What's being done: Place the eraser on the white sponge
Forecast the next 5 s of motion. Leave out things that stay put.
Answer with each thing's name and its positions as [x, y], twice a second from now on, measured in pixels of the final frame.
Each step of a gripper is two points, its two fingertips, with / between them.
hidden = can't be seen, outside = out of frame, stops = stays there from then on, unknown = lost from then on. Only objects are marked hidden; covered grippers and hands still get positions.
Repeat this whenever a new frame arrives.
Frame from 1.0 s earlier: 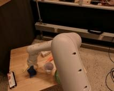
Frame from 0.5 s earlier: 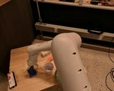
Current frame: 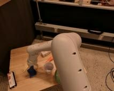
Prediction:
robot's right gripper: [24, 72]/[36, 67] [24, 72]/[36, 67] [24, 72]/[36, 67] [24, 72]/[36, 67] [18, 74]/[31, 66] outside/[13, 67] outside/[7, 65] [5, 72]/[18, 63] [5, 75]/[18, 66] [4, 78]/[17, 68] [7, 78]/[15, 71]

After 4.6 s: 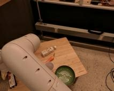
black eraser with white label: [12, 80] [13, 80] [15, 78] [18, 74] [23, 71] [29, 69] [32, 68] [32, 69] stops
robot's right gripper: [4, 78]/[17, 69] [8, 77]/[15, 72] [11, 74]/[12, 73] [13, 68]/[14, 67] [23, 64]/[24, 63] [26, 63]/[27, 62] [30, 63]/[30, 62] [29, 64]/[30, 63] [29, 66]/[33, 63] [26, 68]/[36, 61] [24, 68]/[35, 60]

